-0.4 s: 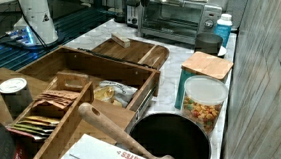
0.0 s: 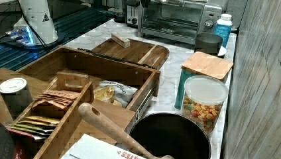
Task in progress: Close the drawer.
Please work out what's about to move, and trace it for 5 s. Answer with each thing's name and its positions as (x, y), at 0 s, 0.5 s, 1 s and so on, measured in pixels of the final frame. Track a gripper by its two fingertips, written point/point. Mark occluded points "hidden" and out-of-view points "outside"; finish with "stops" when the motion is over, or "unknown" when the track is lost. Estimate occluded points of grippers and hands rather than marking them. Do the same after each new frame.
wooden drawer: (93, 80) (93, 80) (93, 80) (93, 80) (93, 81) (93, 81) (92, 81) (79, 96) (65, 111) (62, 114) (61, 116)
black robot gripper: (143, 6)/(146, 7) (141, 22)/(144, 22) (139, 38)/(143, 38) (133, 47)/(136, 48) (127, 52)/(130, 53) (121, 56)/(125, 57) (116, 61)/(120, 61) (102, 76)/(106, 77) (88, 90)/(92, 92) (88, 94)/(91, 95) (88, 96)/(92, 98)

